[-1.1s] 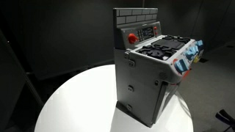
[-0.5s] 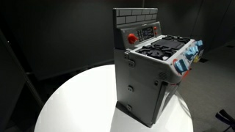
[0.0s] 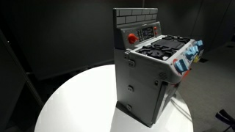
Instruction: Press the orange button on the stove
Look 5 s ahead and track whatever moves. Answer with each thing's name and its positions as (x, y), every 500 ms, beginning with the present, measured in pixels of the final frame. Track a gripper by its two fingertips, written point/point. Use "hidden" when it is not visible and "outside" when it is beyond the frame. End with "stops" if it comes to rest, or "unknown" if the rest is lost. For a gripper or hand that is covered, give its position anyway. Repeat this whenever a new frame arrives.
black robot gripper: outside (200, 26)/(207, 25) (188, 28)/(196, 26) (177, 29)/(185, 28) (173, 29)/(181, 28) (171, 30)/(180, 28) (168, 30)/(176, 28) (163, 30)/(172, 28) (160, 29)/(169, 27) (158, 29)/(166, 27) (156, 29)/(164, 27)

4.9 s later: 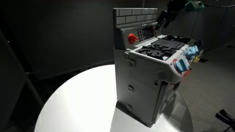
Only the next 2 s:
black robot gripper: (156, 29)/(164, 27) (156, 29)/(165, 27) (162, 29)/(171, 27) (179, 30)/(188, 30) (198, 32)/(205, 32)

